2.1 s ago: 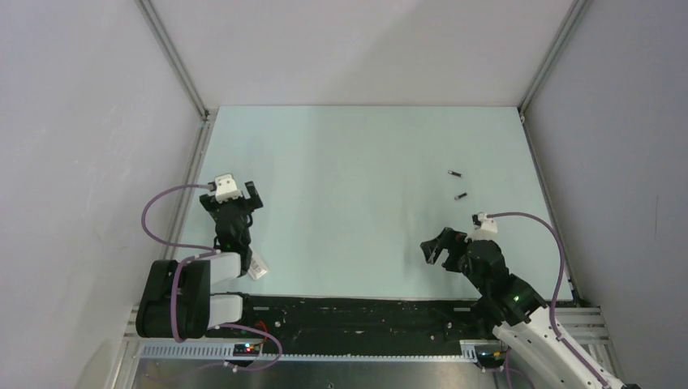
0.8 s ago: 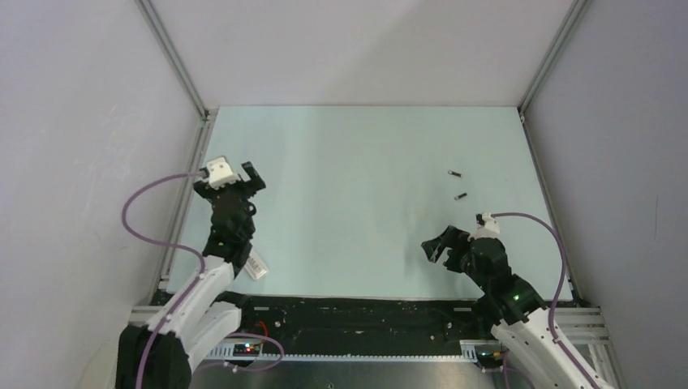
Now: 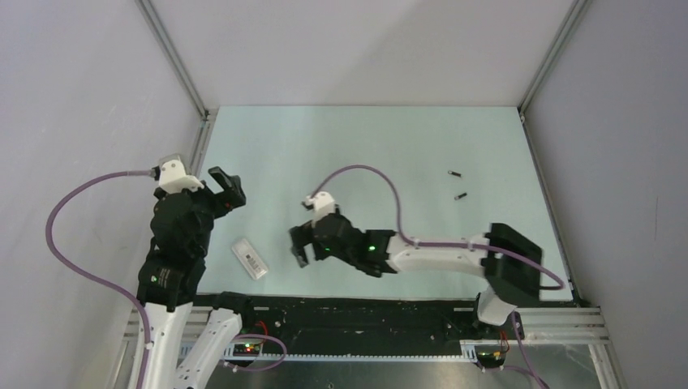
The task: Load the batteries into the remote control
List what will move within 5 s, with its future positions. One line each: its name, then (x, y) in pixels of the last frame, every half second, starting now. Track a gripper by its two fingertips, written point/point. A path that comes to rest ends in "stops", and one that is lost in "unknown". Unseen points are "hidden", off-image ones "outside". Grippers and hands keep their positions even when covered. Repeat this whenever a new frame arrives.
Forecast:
white remote control: (251, 259) (251, 259) (251, 259) (251, 259) (256, 250) (274, 244) (298, 241) (320, 245) (342, 249) (358, 252) (357, 252)
robot's left gripper: (202, 189)/(236, 177) (212, 196)/(246, 187) (215, 198)/(249, 190) (218, 198)/(251, 191) (219, 198)/(252, 190) (219, 197)/(252, 189) (213, 199)/(246, 187) (230, 204)/(260, 193) (250, 223)/(275, 209) stops
robot's right gripper: (293, 249)/(320, 233) (241, 273)/(266, 253) (244, 278)/(267, 258) (245, 275)/(266, 256) (258, 257)/(273, 246) (268, 255)/(281, 245) (301, 247)/(314, 238) (345, 253)/(359, 245) (355, 265)/(373, 257) (361, 262)/(381, 257) (357, 266)/(373, 262)

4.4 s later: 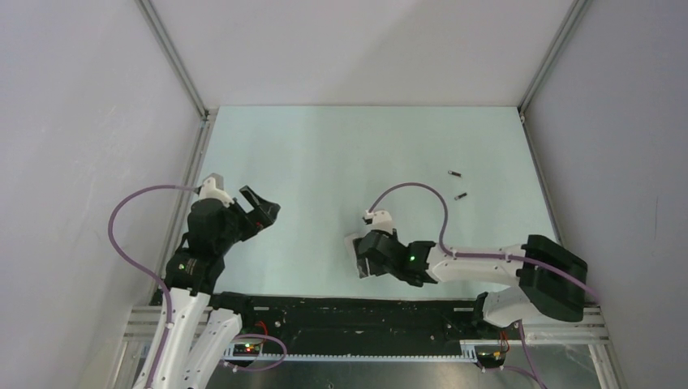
white remote control: (358, 253) (357, 252) (356, 252) (351, 251) (345, 250) (344, 248) (355, 243) (351, 241) (346, 239) (343, 242) (338, 244)
robot's left gripper: (253, 220)/(277, 206) (255, 221)/(279, 207) (256, 222)/(280, 208) (257, 221)/(281, 208) (258, 222)/(281, 209) (258, 223)/(282, 210) (280, 228)/(300, 215) (311, 226)/(324, 214) (328, 228)/(340, 219) (339, 226)/(344, 223) (339, 224)/(342, 222)
robot's right gripper: (359, 264)/(380, 258) (358, 265)/(375, 261) (356, 268)/(369, 264) (343, 265)/(356, 261) (339, 266)/(354, 261) (341, 266)/(356, 261) (357, 260)/(371, 255) (353, 255)/(366, 251) (348, 255)/(360, 251) (346, 256)/(358, 252) (344, 258)/(365, 247)

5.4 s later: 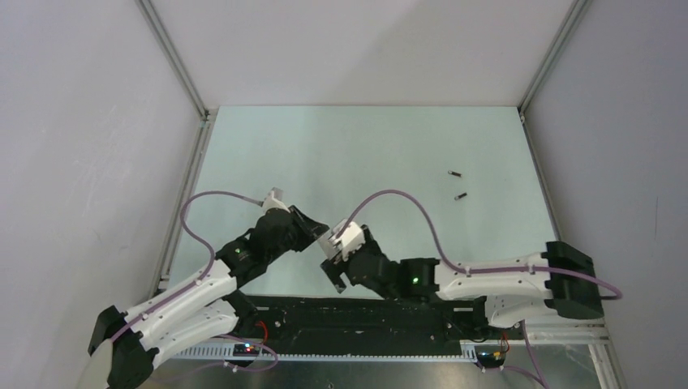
white remote control: (331, 246) (328, 246) (329, 246) (333, 242) (338, 234) (343, 226) (344, 230) (338, 238) (337, 240) (335, 237) (331, 237)
robot's left gripper: (322, 229)/(326, 226) (317, 229)/(321, 226) (317, 229)/(321, 225) (308, 236)/(328, 219) (301, 220)/(318, 208) (308, 222)/(325, 208) (320, 230)/(335, 215) (326, 228)/(335, 220) (333, 226)/(335, 223) stops
robot's right gripper: (328, 267)/(352, 244) (331, 265)/(349, 246) (339, 256)/(342, 252) (341, 255)/(346, 250) (360, 242)/(365, 240) (354, 247)/(360, 244) (356, 247)/(361, 243) (344, 247)/(349, 243) (341, 252)/(353, 242) (326, 264)/(355, 242) (370, 255)/(393, 242)

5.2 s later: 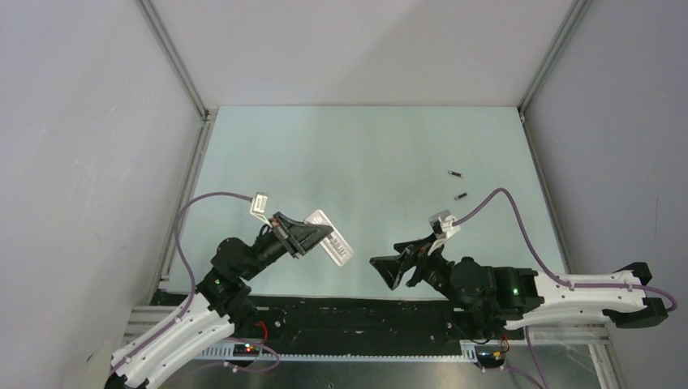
robot's right gripper: (371, 258)/(393, 245) (362, 258)/(381, 249) (349, 248)/(366, 242) (338, 244)/(346, 238) (331, 244)/(335, 241) (332, 245)/(334, 244) (357, 243)/(358, 242) (348, 251)/(350, 250) (348, 251)/(349, 250) (354, 253)/(361, 247) (383, 249)/(391, 245)

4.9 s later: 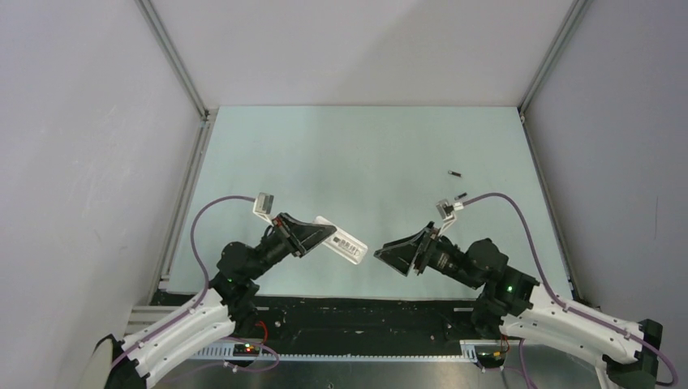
robot's right gripper: (375, 251)/(383, 245) (386, 250)/(394, 249) (370, 255)/(382, 253) (367, 247)/(377, 245) (360, 249)/(368, 247) (357, 248)/(365, 247) (356, 249)/(363, 248) (356, 247)/(363, 248) stops

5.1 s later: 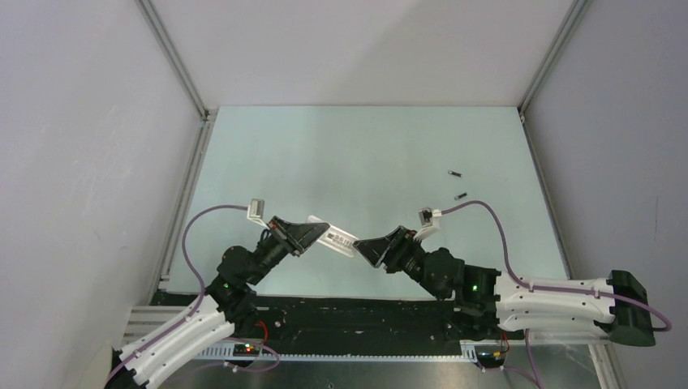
robot's right gripper: (355, 242)/(366, 244) (355, 243)/(363, 245) (352, 243)/(358, 245) (352, 244)/(357, 246) (352, 245)/(356, 247) (353, 246)/(356, 247) (351, 245)/(355, 246) (350, 243)/(353, 245) (346, 244)/(354, 247) (347, 244)/(355, 247) (338, 244)/(353, 245)

